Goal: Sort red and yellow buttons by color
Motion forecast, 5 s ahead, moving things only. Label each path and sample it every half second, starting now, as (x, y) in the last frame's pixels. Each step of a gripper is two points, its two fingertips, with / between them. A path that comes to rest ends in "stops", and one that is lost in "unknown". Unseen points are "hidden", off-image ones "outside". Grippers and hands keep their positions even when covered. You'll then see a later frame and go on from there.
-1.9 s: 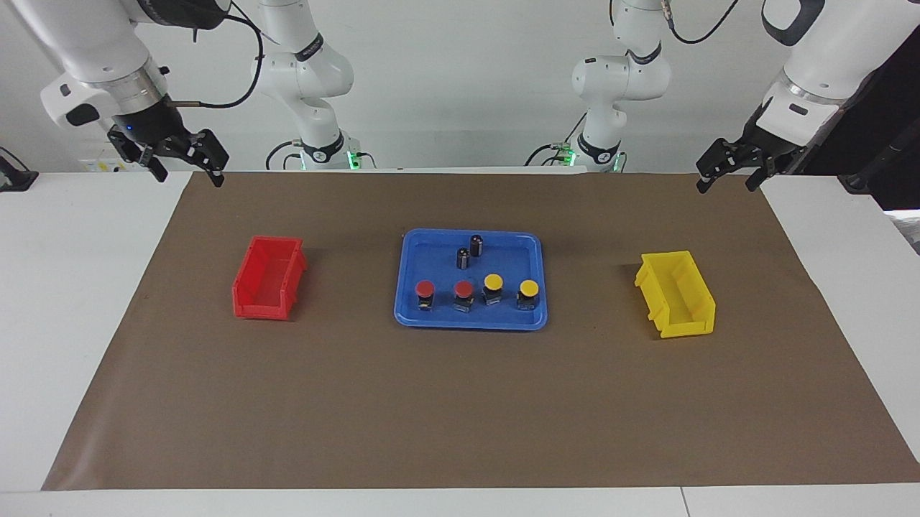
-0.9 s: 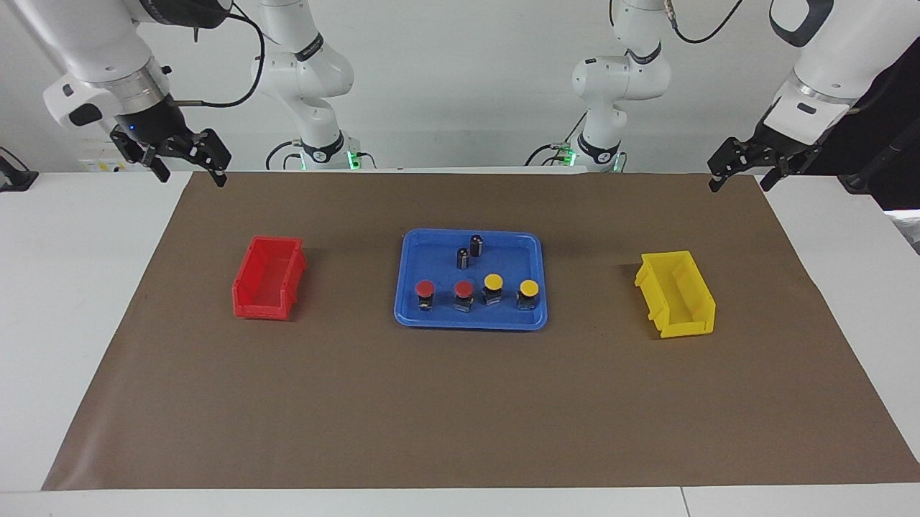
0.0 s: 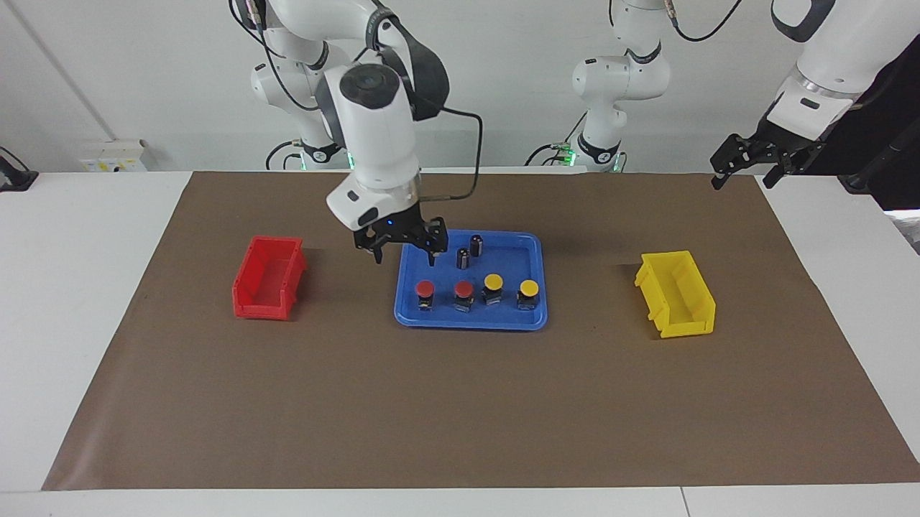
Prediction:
red button: (425, 296) (425, 296) (425, 296) (425, 296) (425, 296) (423, 295) (397, 287) (297, 254) (279, 255) (267, 257) (271, 261)
robot's left gripper: (720, 185)/(768, 183) (718, 186)/(766, 184) (719, 186)/(766, 184) (717, 186)/(765, 184) (715, 187)/(762, 185) (715, 186)/(762, 184) (665, 230)/(709, 224) (546, 289)/(583, 281) (524, 285)/(560, 279) (517, 291)/(552, 286) (516, 290)/(534, 286)
robot's right gripper: (378, 258)/(426, 261) (400, 290)/(442, 293) (401, 291)/(440, 294) (404, 292)/(440, 295) (410, 290)/(442, 292) (414, 291)/(437, 293) (398, 286)/(416, 287) (265, 242)/(284, 241) (252, 247)/(270, 245) (258, 256)/(275, 253) (264, 263)/(281, 260)

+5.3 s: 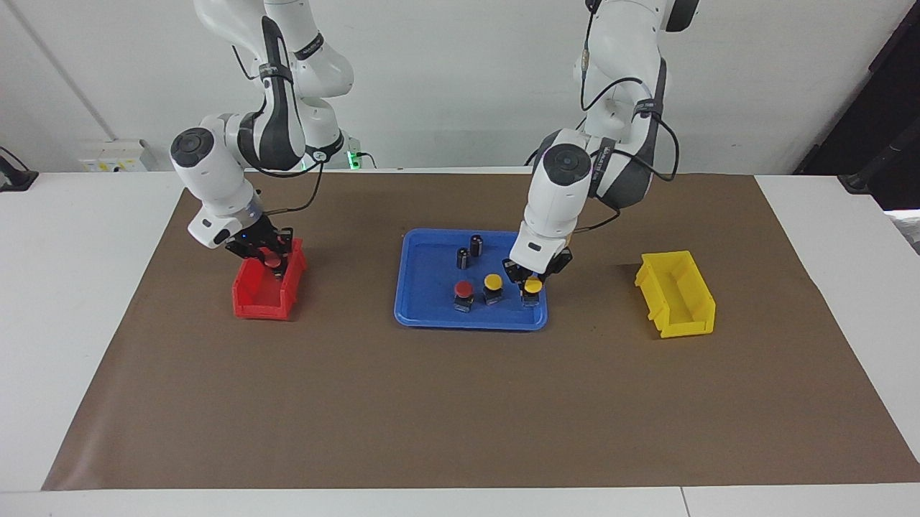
red button: (463, 296) (463, 296) (463, 296) (463, 296) (463, 296) (463, 296) (463, 296) (463, 296) (463, 296) (418, 286) (321, 269)
yellow button: (532, 293) (640, 265) (680, 275) (676, 278) (673, 280) stops
robot's left gripper: (524, 285)/(541, 281) (631, 254)/(649, 250) (676, 269)/(693, 265) (672, 270)/(688, 268) (667, 271)/(683, 269) (665, 271)/(683, 268) (681, 263)/(704, 259) (712, 200)/(762, 200) (708, 200)/(759, 201) (638, 242)/(685, 242) (519, 285)/(561, 281)
robot's right gripper: (267, 264)/(284, 262) (264, 264)/(282, 261) (259, 261)/(283, 258) (249, 245)/(278, 241) (411, 268)/(445, 269) (450, 289)/(481, 290) (449, 292)/(477, 293) (448, 294)/(475, 295) (453, 295)/(471, 295) (440, 292)/(459, 292) (294, 260)/(315, 259)

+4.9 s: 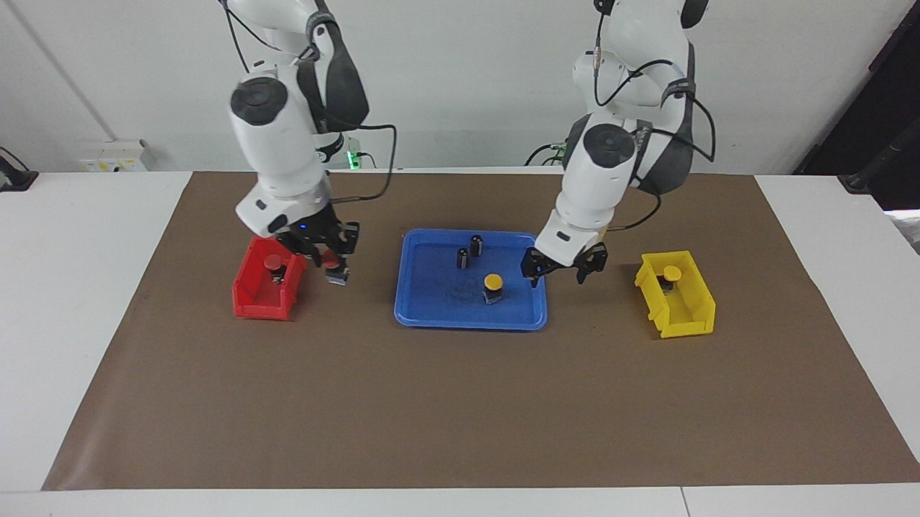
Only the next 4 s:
red button: (333, 269) (271, 271) (260, 277) (264, 283) stops
yellow button: (493, 289) (493, 289) (493, 289) (499, 286) (621, 283) (698, 294) (696, 301) (686, 307) (684, 309)
robot's left gripper: (536, 285)/(578, 281) (482, 284)/(522, 280) (481, 288)/(511, 283) (486, 288)/(502, 284) (614, 277)/(632, 273) (710, 286)/(729, 286) (690, 299)/(708, 299) (679, 305)/(696, 306) (682, 299)/(710, 300)
robot's right gripper: (319, 264)/(340, 263) (244, 266)/(265, 264) (247, 274)/(267, 272) (248, 280)/(267, 277) (254, 284)/(273, 281) (257, 286)/(275, 283) (252, 286)/(275, 282) (247, 281)/(272, 277) (205, 249)/(253, 242)

